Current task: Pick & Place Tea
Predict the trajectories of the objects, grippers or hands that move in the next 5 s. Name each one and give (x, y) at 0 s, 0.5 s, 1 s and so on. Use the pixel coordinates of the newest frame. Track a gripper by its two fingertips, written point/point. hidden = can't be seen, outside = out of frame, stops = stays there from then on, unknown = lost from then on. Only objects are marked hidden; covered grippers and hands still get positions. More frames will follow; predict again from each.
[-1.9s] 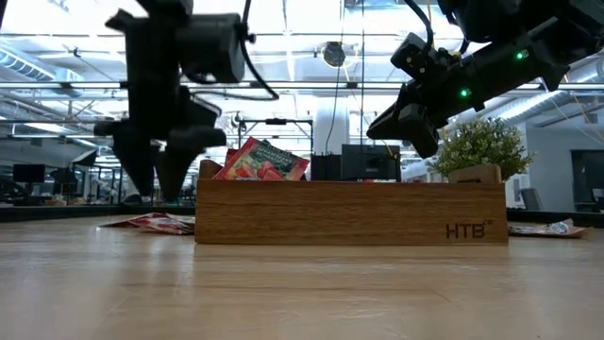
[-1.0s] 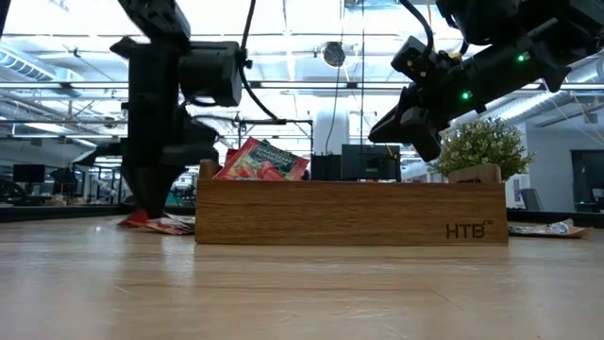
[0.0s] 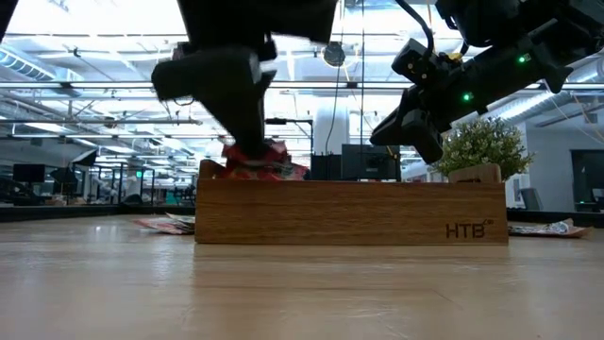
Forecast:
wooden tea box: (350, 210) (350, 210) (350, 210) (350, 210) (351, 210) (351, 210) (402, 210) (425, 211) (416, 211) (381, 210) (353, 210)
red strawberry tea packet: (255, 156) (257, 168) (255, 171) (253, 167) (254, 171) (257, 179) (306, 183) (328, 185) (323, 185) (295, 183) (274, 183)
red strawberry tea packet: (264, 176) (269, 179) (269, 178) (267, 176) (269, 178) (273, 182) (321, 184) (342, 184) (336, 184) (306, 182) (285, 182)
robot's left gripper: (255, 154)/(255, 155) (270, 173)/(270, 176) (266, 168)/(266, 180) (266, 128)/(267, 132) (269, 134)/(273, 136) (257, 188)/(257, 199) (277, 215)/(281, 226) (292, 248)/(299, 255) (293, 245)/(302, 253) (262, 231)/(263, 239) (258, 215)/(258, 216)

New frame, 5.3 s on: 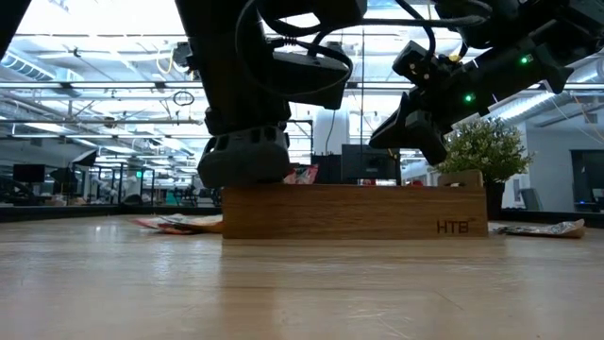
wooden tea box: (353, 210) (356, 210) (357, 210) (357, 210) (357, 210) (363, 210) (365, 210) (359, 210) (349, 210) (345, 210) (350, 210)
red strawberry tea packet: (276, 183) (277, 181) (278, 173) (278, 171) (275, 173) (282, 176) (287, 178) (284, 175) (280, 171) (277, 171) (270, 178)
red strawberry tea packet: (287, 181) (288, 181) (287, 179) (286, 178) (285, 177) (294, 176) (298, 176) (288, 177) (273, 178) (264, 179) hidden
robot's left gripper: (271, 197)/(271, 200) (268, 191)/(270, 205) (268, 157)/(271, 167) (270, 138)/(274, 144) (261, 191)/(262, 192) (272, 231)/(272, 231) (267, 248)/(267, 248) (280, 217)/(280, 217) (273, 155)/(273, 155) (282, 164)/(282, 164) (290, 207)/(290, 207)

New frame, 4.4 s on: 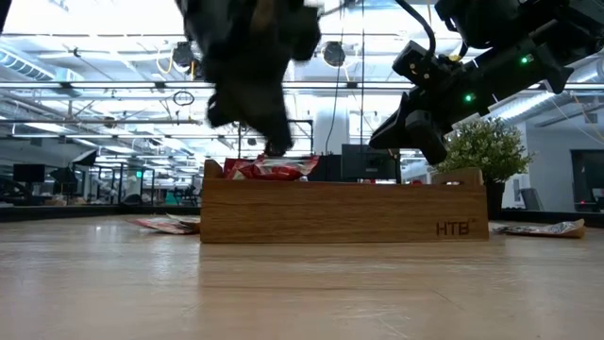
red strawberry tea packet: (278, 169) (272, 177) (264, 181) (256, 171) (261, 169) stops
red strawberry tea packet: (264, 179) hidden hidden (250, 179) stops
red strawberry tea packet: (164, 226) (164, 226) (164, 226) (164, 226) (164, 226) (165, 226) (167, 226) (169, 226) (163, 209) (177, 165) (234, 142)
red strawberry tea packet: (184, 222) (184, 222) (184, 222) (182, 221) (182, 221) (182, 221) (180, 222) (178, 223) (166, 206) (173, 161) (228, 135)
robot's left gripper: (294, 150)/(295, 149) (290, 196)/(290, 196) (289, 224)/(290, 224) (294, 182)/(294, 182) (296, 124)/(296, 124) (186, 146)/(199, 143) (140, 230)/(166, 221) (140, 249)/(155, 241) (146, 236)/(147, 235) (165, 132)/(165, 132) (231, 137)/(231, 137)

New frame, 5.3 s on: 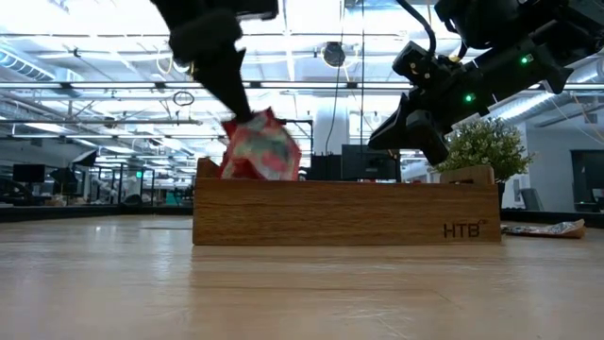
wooden tea box: (345, 210) (345, 210) (335, 209) stops
red strawberry tea packet: (261, 168) (259, 160) (249, 143) (248, 145) (246, 146) (246, 146) (247, 148) (246, 155) (245, 164) (244, 152) (247, 143)
red strawberry tea packet: (263, 150) (257, 200) (225, 251) stops
red strawberry tea packet: (255, 139) (245, 127) (232, 164) (230, 167) (229, 170) (230, 172) (231, 162) (229, 148) (226, 139) (226, 142) hidden
robot's left gripper: (252, 122)/(252, 122) (242, 108)/(242, 108) (234, 142)/(234, 142) (233, 144)/(232, 145) (226, 147)/(222, 149) (219, 145)/(213, 147) (219, 151)/(218, 151) (210, 124)/(210, 124) (206, 126)/(206, 126) (204, 133)/(204, 133) (206, 146)/(206, 146)

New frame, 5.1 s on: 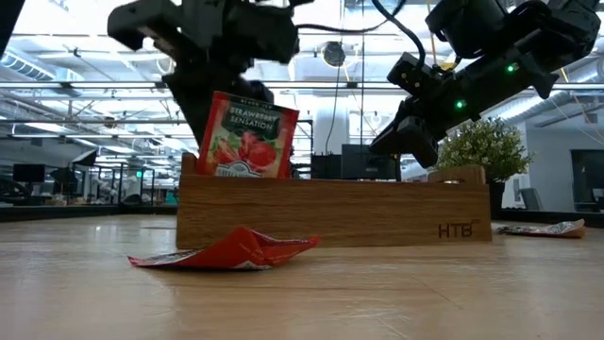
red strawberry tea packet: (247, 142) (233, 142) (232, 143) (234, 147) (237, 152) (239, 157) (239, 157) (239, 157) (239, 157) (240, 152) (240, 149)
red strawberry tea packet: (225, 251) (225, 251) (225, 251) (227, 253) (230, 255) (233, 232) (238, 108) (238, 72) (224, 107) (229, 120) (230, 126)
robot's left gripper: (203, 157)/(203, 157) (227, 136)/(219, 131) (271, 40)/(256, 20) (261, 157)/(235, 148) (266, 259)/(244, 281) (236, 198)/(226, 197) outside (244, 27)/(244, 26) (224, 77)/(223, 76) (234, 109)/(234, 108) (222, 86)/(221, 84)

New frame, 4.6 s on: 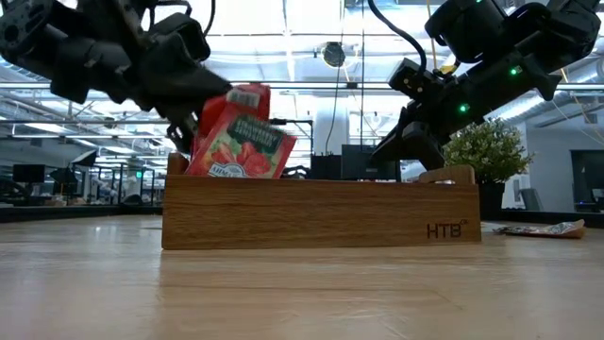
wooden tea box: (322, 209) (322, 209) (321, 209) (317, 209) (315, 209) (315, 209) (315, 209) (315, 209) (312, 209) stops
red strawberry tea packet: (240, 151) (240, 148) (240, 146) (238, 143) (236, 143) (238, 146) (239, 148) (239, 149) (232, 153) (224, 160) (225, 165)
red strawberry tea packet: (231, 122) (229, 128) (225, 137) (216, 157) (214, 158) (214, 161) (214, 162) (214, 163) (222, 165) (231, 169) (232, 171)
robot's left gripper: (235, 92)/(234, 90) (223, 89)/(222, 87) (228, 112)/(228, 111) (233, 159)/(232, 157) (233, 160)/(231, 157) (236, 139)/(227, 116) (233, 133)/(222, 103) (222, 132)/(214, 116) (209, 120)/(207, 117) (225, 169)/(225, 168) (206, 177)/(206, 176)

